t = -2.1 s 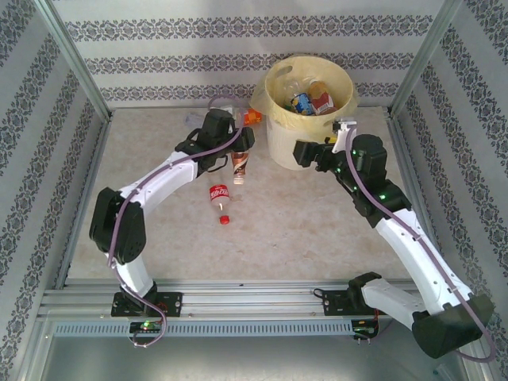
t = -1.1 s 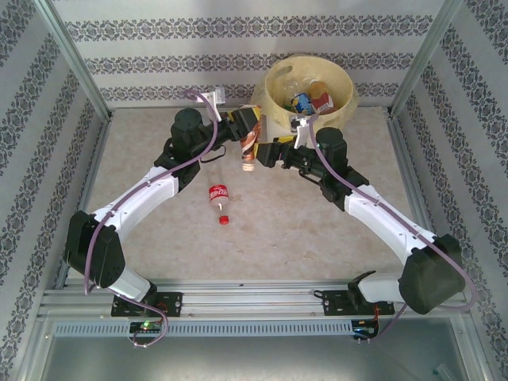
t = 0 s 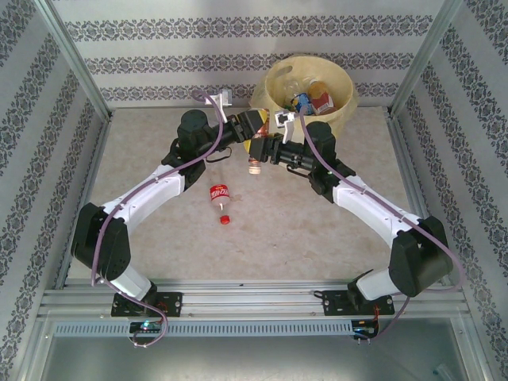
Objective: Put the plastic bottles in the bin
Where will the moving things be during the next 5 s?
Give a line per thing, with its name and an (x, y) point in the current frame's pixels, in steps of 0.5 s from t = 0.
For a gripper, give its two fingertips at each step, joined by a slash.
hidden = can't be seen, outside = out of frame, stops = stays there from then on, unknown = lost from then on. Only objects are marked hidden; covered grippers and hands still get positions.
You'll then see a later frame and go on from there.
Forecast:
brown-labelled coffee bottle: (257, 140) (264, 128) (307, 73) (301, 80) (291, 88) (281, 97) stops
robot's left gripper: (258, 116)/(266, 115) (246, 115)/(259, 110) (197, 130)/(218, 120) (176, 159)/(201, 144) (177, 168)/(202, 153) (181, 162)/(205, 146) (186, 141)/(206, 124) (188, 134)/(206, 118) (188, 131)/(206, 116) (192, 128)/(204, 118) (194, 125)/(205, 118)
robot's right gripper: (245, 142)/(253, 140) (254, 130)/(263, 128) (295, 74)/(307, 74) (291, 74)/(306, 77) (281, 75)/(303, 79) (291, 78)/(314, 82) (289, 118)/(312, 116) (295, 137)/(320, 131) (297, 138)/(323, 133) (297, 140)/(324, 135) (293, 140)/(320, 135)

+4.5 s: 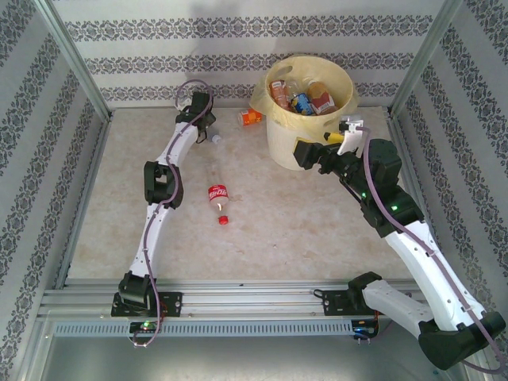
clear water bottle: (206, 125) (214, 119) (222, 113) (235, 107) (241, 106) (246, 104) (268, 96) (289, 88) (301, 87) (300, 94) (298, 95)
robot's left gripper: (192, 128)/(204, 118) (194, 125)/(205, 117) (211, 99)/(221, 93) (239, 96)/(244, 94) (246, 95)/(249, 93) (247, 93)/(249, 92) (220, 95)/(233, 97) (176, 130)/(201, 121) (158, 145)/(186, 132) (166, 149)/(193, 136) (193, 134)/(217, 123)
robot's right gripper: (297, 140)/(324, 135) (293, 140)/(320, 135) (268, 137)/(290, 134) (244, 127)/(258, 125) (233, 127)/(243, 125) (232, 124)/(237, 123) (267, 103)/(276, 103) (296, 78)/(311, 79) (287, 92)/(313, 92) (286, 86)/(315, 84) (278, 113)/(304, 106)

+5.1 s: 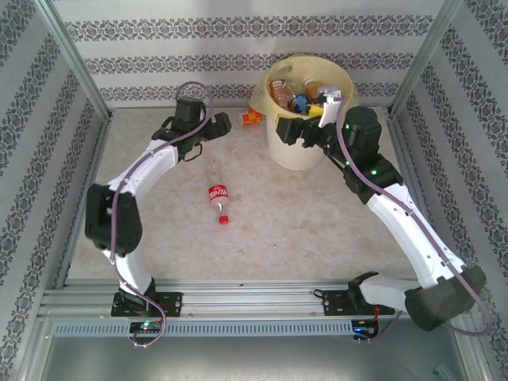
orange-labelled bottle: (256, 116) (256, 116) (256, 116) (256, 116) (253, 118) (239, 117) (228, 116) (219, 118) (221, 121) (237, 125) (254, 129)
robot's left gripper: (199, 131)/(224, 123) (217, 122)/(238, 125) (223, 113)/(242, 123) (234, 111)/(249, 124) (245, 113)/(254, 123) (227, 118)/(237, 126) (212, 119)/(224, 125) (202, 125)/(216, 128) (207, 130)/(217, 133) (231, 131)/(237, 133) (242, 133)/(247, 136)
robot's right gripper: (280, 116)/(306, 109) (294, 119)/(324, 110) (301, 117)/(332, 110) (299, 116)/(330, 110) (297, 114)/(328, 108) (301, 114)/(332, 109) (296, 124)/(324, 120) (289, 130)/(313, 133) (279, 126)/(298, 132) (259, 115)/(269, 123) (256, 110)/(263, 118)

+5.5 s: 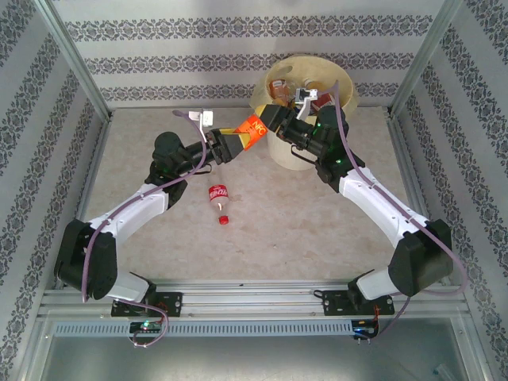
orange-labelled bottle: (254, 129) (289, 95) (312, 81) (314, 97) (301, 97) stops
Coca-Cola bottle with red cap: (217, 191) (217, 191) (217, 191) (217, 191) (217, 191) (217, 191) (217, 191) (221, 186) (233, 157) (245, 138) (250, 135)
robot's left gripper: (243, 132)/(249, 136) (222, 127)/(237, 132) (197, 154)/(221, 148) (197, 178)/(223, 170) (197, 184)/(222, 177) (198, 173)/(223, 167) (203, 175)/(224, 170) (211, 171)/(224, 167) (228, 124)/(239, 121) (248, 106)/(254, 105) (254, 106)/(258, 105)
robot's right gripper: (258, 109)/(264, 115) (290, 79)/(300, 82) (320, 61)/(334, 63) (315, 80)/(337, 89) (321, 80)/(347, 89) (318, 86)/(345, 93) (303, 123)/(328, 123) (293, 134)/(317, 133) (270, 145)/(290, 143) (250, 138)/(267, 135) (237, 138)/(251, 136)

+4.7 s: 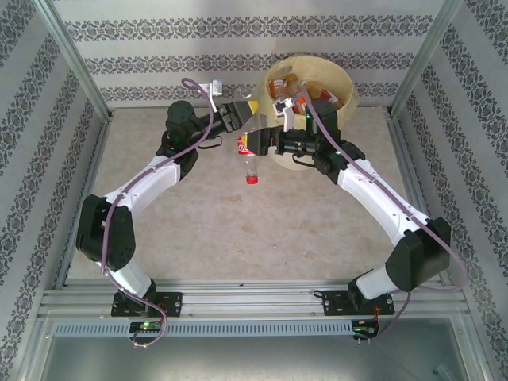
Coca-Cola bottle with red cap: (249, 135) (251, 135) (273, 115) (295, 96) (316, 65) (329, 66) (329, 80) (323, 87) (316, 90) (312, 90) (310, 90)
robot's left gripper: (252, 105)/(257, 104) (254, 106)/(259, 105) (255, 103)/(261, 102) (213, 99)/(228, 105) (176, 134)/(202, 127) (164, 149)/(193, 139) (168, 152)/(196, 142) (171, 153)/(199, 142) (173, 153)/(201, 142) (173, 152)/(201, 142) (162, 153)/(190, 142)
robot's right gripper: (243, 139)/(259, 135) (238, 139)/(248, 137) (240, 138)/(248, 136) (277, 106)/(287, 107) (304, 61)/(314, 65) (320, 67)/(333, 74) (322, 76)/(338, 81) (316, 83)/(338, 89) (314, 85)/(326, 86) (309, 88)/(321, 89) (323, 77)/(344, 80)

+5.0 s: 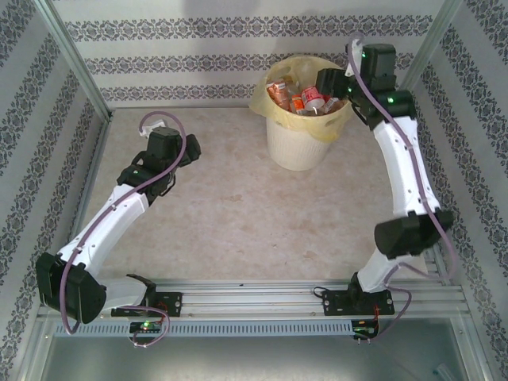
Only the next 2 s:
robot's left gripper: (161, 153)/(190, 142) (117, 186)/(146, 174) (133, 189)/(160, 182) (144, 184)/(171, 181) (144, 182)/(171, 179)
robot's right gripper: (323, 78)/(345, 80) (357, 121)/(389, 131) (364, 178)/(391, 191) (342, 171)/(370, 176) (326, 175)/(352, 174)

